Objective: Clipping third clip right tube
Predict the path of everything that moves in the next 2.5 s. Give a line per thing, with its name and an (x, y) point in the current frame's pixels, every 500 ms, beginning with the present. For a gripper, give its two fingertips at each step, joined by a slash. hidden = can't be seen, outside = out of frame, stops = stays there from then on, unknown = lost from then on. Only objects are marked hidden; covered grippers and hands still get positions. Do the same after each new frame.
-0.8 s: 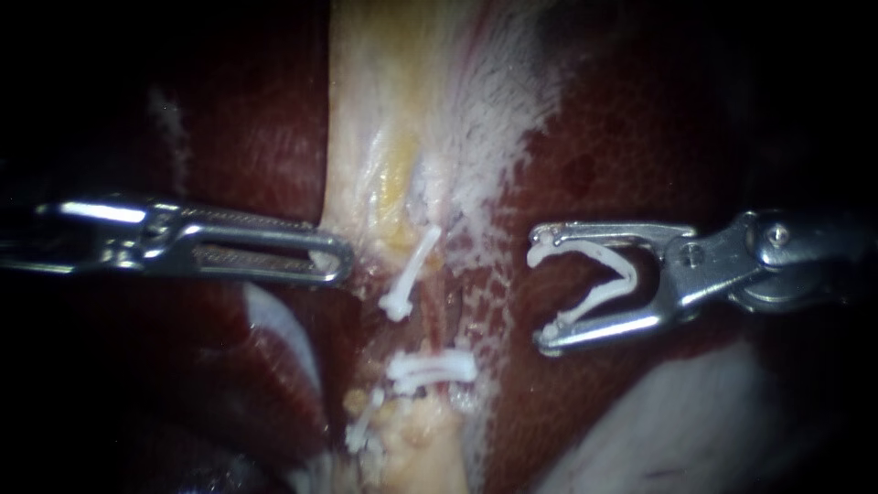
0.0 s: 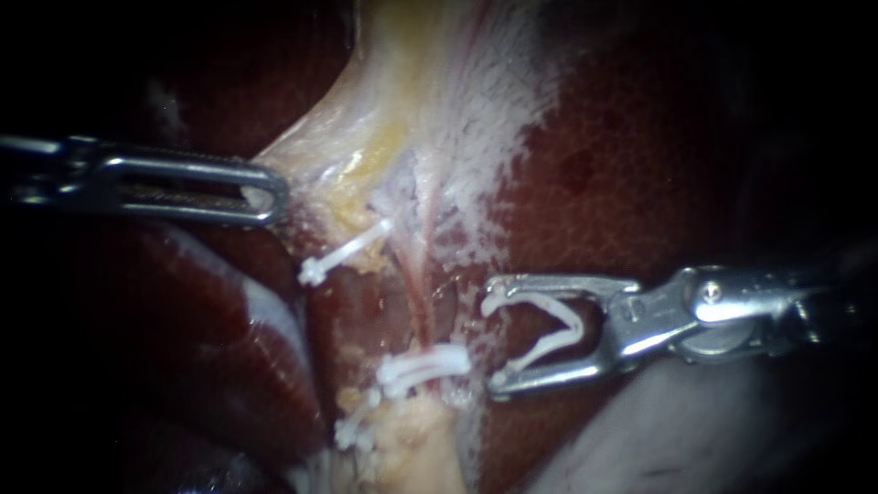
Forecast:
white V-shaped surgical clip: (536, 332) (483, 330) (434, 331) (416, 340) stops
pale yellowish gallbladder: (381, 136) (374, 142) (368, 147) stops
white surgical clip: (344, 254) (341, 265) (338, 273) stops
left gripper: (287, 200)/(281, 187) (278, 216)/(273, 201) (273, 230)/(267, 213) stops
right gripper: (486, 287)/(490, 391) (444, 285)/(433, 384) (401, 286)/(383, 383) (374, 309)/(366, 385) (370, 327)/(364, 366) (366, 333)/(364, 357)

